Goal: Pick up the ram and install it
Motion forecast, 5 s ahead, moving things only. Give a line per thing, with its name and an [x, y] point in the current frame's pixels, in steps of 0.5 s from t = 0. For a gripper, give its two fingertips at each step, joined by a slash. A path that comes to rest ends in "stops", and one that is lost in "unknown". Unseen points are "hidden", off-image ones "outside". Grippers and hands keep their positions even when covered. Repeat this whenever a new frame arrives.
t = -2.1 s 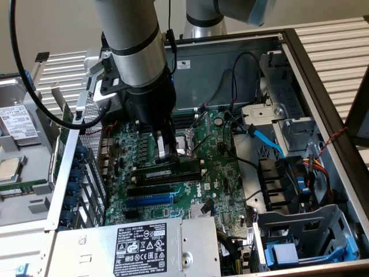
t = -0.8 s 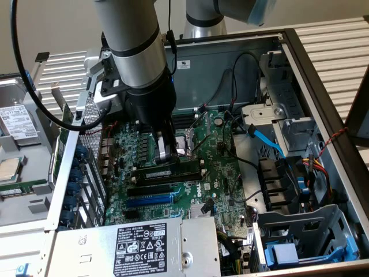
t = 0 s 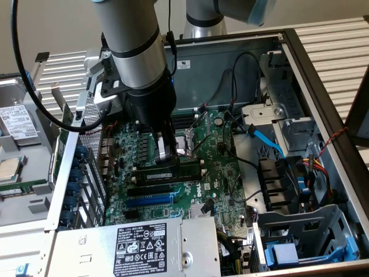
black robot gripper: [174, 170]/[174, 167] [173, 170]/[172, 165] [172, 170]/[171, 162] [171, 170]/[169, 160] [170, 170]/[168, 157] stops

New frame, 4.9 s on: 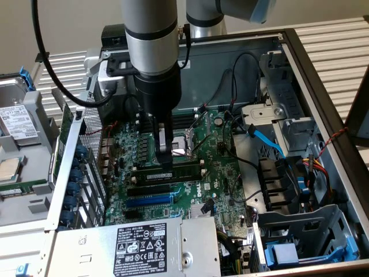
black robot gripper: [167, 168]/[166, 156] [167, 166]/[166, 159] [167, 164]/[167, 161] [169, 164]/[168, 161] [170, 164]/[169, 162] [170, 165]/[169, 163] [169, 165]/[169, 163] stops

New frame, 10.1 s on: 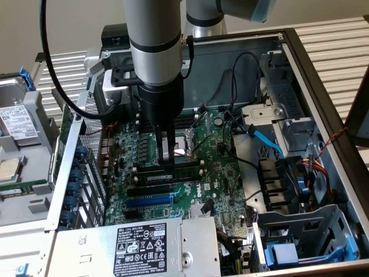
black robot gripper: [169, 171]/[168, 168] [169, 171]/[168, 168] [169, 171]/[168, 168] [169, 169]/[168, 166] [168, 165]/[168, 163] stops

